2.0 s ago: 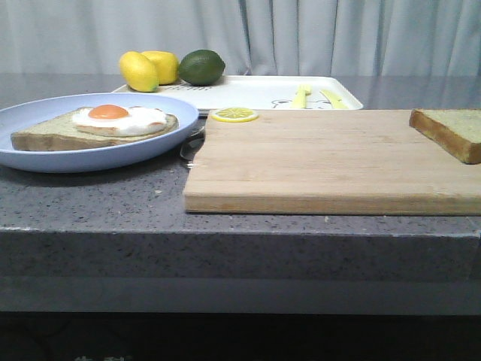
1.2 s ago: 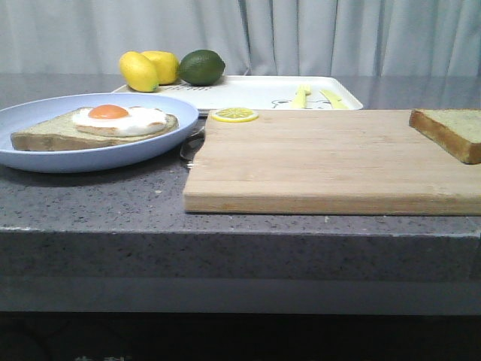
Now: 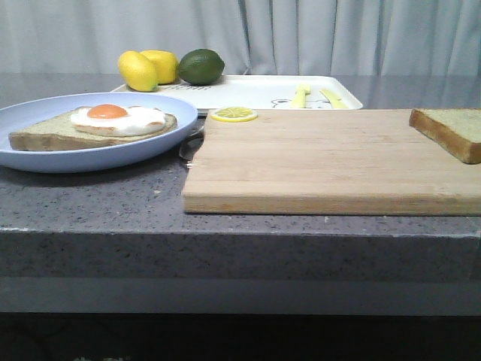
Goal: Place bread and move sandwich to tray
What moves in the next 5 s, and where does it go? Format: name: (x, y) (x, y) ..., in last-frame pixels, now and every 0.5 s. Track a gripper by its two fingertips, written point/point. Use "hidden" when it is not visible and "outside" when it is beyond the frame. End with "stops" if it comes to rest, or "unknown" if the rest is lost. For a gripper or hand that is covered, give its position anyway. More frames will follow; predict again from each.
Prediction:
plain bread slice: (461, 133) (461, 133) (461, 133) (461, 133) (461, 133) (461, 132) (460, 130) (425, 48) hidden (84, 33) (85, 104)
robot's right gripper: outside outside outside outside outside outside outside outside outside (160, 13)/(165, 24) (149, 77)/(161, 98)

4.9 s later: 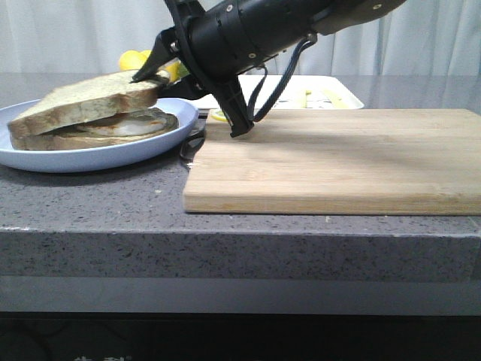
plain bread slice: (87, 103) (76, 106) (76, 106) (76, 106) (76, 106) (76, 106) (76, 106) (71, 102) (65, 97) (59, 83) (85, 19)
light blue plate: (89, 133) (89, 133) (89, 133) (89, 133) (89, 133) (89, 133) (89, 133) (83, 130) (76, 126) (69, 113) (99, 50)
bread slice with fried egg: (95, 130) (95, 130) (95, 130) (95, 130) (95, 130) (95, 130) (95, 130) (88, 127) (80, 124) (72, 112) (102, 45)
robot's left gripper: outside outside outside outside outside outside outside outside/(18, 143) outside outside (15, 33)/(17, 31)
robot's right gripper: (155, 79)/(164, 94) (175, 61)/(188, 86) outside outside outside outside outside outside outside stops

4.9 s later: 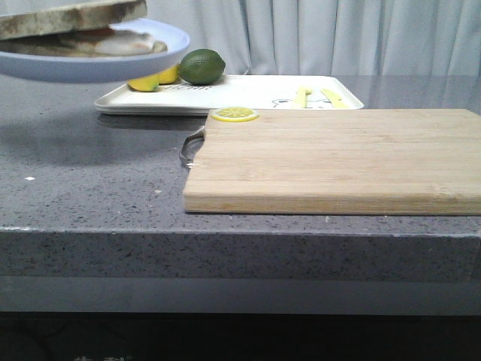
plain bread slice: (66, 19) (166, 19) (194, 55) (206, 63) (214, 68) stops
light blue plate: (81, 51) (176, 44) (202, 77) (214, 85) (222, 89) stops
bread slice with fried egg: (83, 46) (181, 39) (206, 74) (218, 81) (225, 84) stops
robot's left gripper: outside (121, 38)/(122, 36) (153, 73)/(154, 72) (170, 90)/(172, 89) (165, 90)/(183, 76) (156, 46)/(163, 40) outside outside (84, 11)/(84, 11) outside outside

